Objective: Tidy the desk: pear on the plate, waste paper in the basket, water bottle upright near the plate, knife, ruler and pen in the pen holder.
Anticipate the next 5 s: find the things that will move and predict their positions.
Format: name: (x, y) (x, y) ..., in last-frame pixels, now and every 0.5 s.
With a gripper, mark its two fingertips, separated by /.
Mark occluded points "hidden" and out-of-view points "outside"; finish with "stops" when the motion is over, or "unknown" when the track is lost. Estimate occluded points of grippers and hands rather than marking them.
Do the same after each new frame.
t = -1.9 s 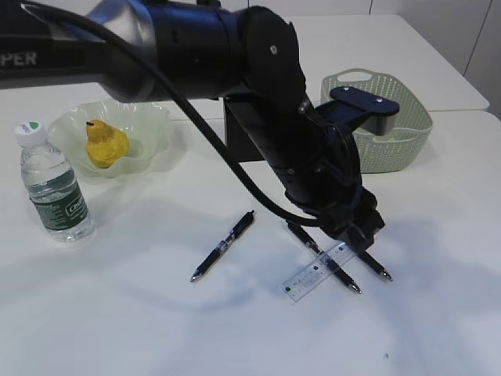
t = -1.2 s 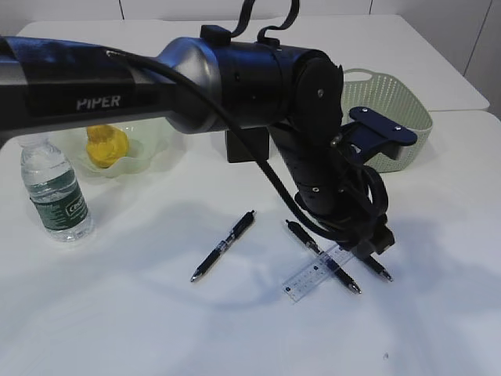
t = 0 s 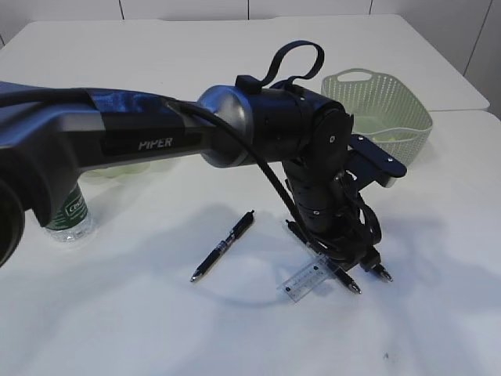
clear plastic ruler: (326, 266) (326, 266) (326, 266) (325, 266) (324, 266) (323, 266) (323, 266) (324, 259) (326, 242) (329, 220) (312, 168)
robot's left gripper: (333, 240)/(356, 264) (344, 234)/(367, 257) (343, 240)/(365, 263) (345, 242)/(367, 265) (345, 246)/(366, 268) (349, 249)/(363, 263) (349, 249)/(363, 263) (349, 247)/(363, 261) (356, 225)/(371, 239) (359, 200)/(375, 213) (338, 144)/(356, 154)

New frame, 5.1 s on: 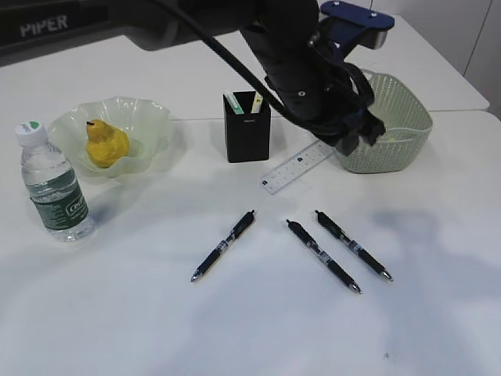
clear plastic ruler: (308, 159) (276, 115) (265, 81) (253, 48) (250, 41) (260, 23) (260, 42) (246, 39) (232, 31) (230, 30) (229, 25)
robot's left gripper: (335, 134)/(353, 144) (300, 85)/(318, 92) (284, 44)/(302, 49) (273, 14)/(291, 18) (270, 5)/(288, 7) outside (276, 14)/(294, 16) outside outside outside outside

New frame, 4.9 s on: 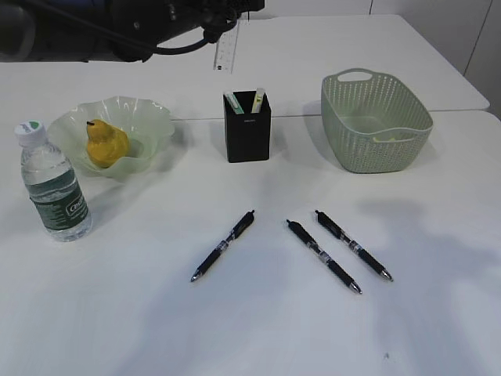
clear plastic ruler: (229, 24) (228, 28) (225, 32) (203, 27) (195, 32) (212, 39) (225, 42) (233, 47) (236, 49) stops
robot's left gripper: outside outside outside outside (198, 8)/(213, 7) (218, 16)/(233, 15) (230, 14)/(245, 13) (236, 24)/(250, 24) stops

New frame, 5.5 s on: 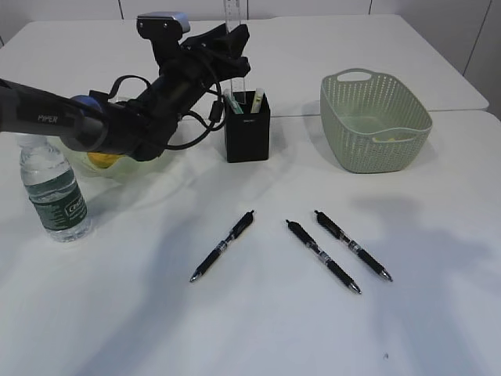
clear plastic ruler: (236, 51) (236, 68) (236, 79) (250, 109) (253, 115) (253, 115) (253, 115) (253, 115) (253, 115) (253, 115) hidden
robot's left gripper: (238, 32)/(251, 32) (238, 50)/(252, 51) (239, 62)/(253, 63) (240, 65)/(262, 67) (243, 54)/(266, 58) (230, 25)/(256, 30) (218, 40)/(246, 47) (205, 80)/(235, 91) (204, 110)/(236, 124) (218, 150)/(250, 163) (223, 187)/(254, 201)

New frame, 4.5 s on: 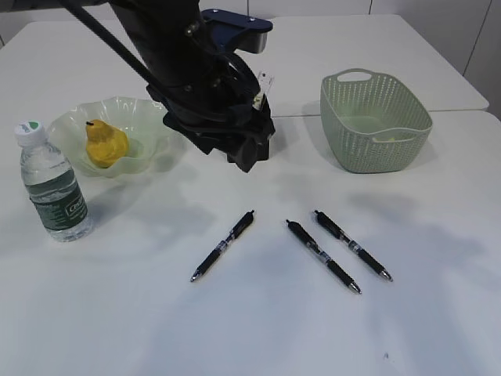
robot's left gripper: (219, 150)/(250, 164) (224, 189)/(254, 203) (219, 200)/(245, 215) (231, 200)/(255, 213) (228, 216)/(250, 230) (234, 221)/(254, 235) (233, 220)/(252, 234) (235, 229)/(255, 242) (243, 233)/(249, 237) (247, 230)/(251, 233) (247, 230)/(251, 233)

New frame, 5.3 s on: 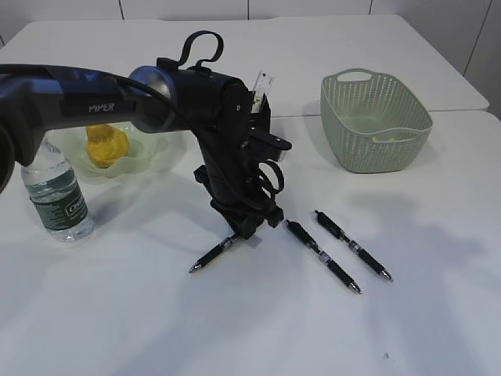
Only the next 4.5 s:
black pen: (227, 243) (227, 241) (231, 200) (235, 158) (255, 102) (258, 63) (242, 35) (242, 31) (236, 28) (234, 38)
robot's left gripper: (247, 229)/(252, 232) (247, 229)/(252, 232) (252, 196)/(257, 199) (256, 140)/(261, 142) (277, 77)/(282, 79) (277, 36)/(283, 37) (251, 2)/(257, 3) outside (244, 3)/(250, 2) (241, 15)/(246, 15)

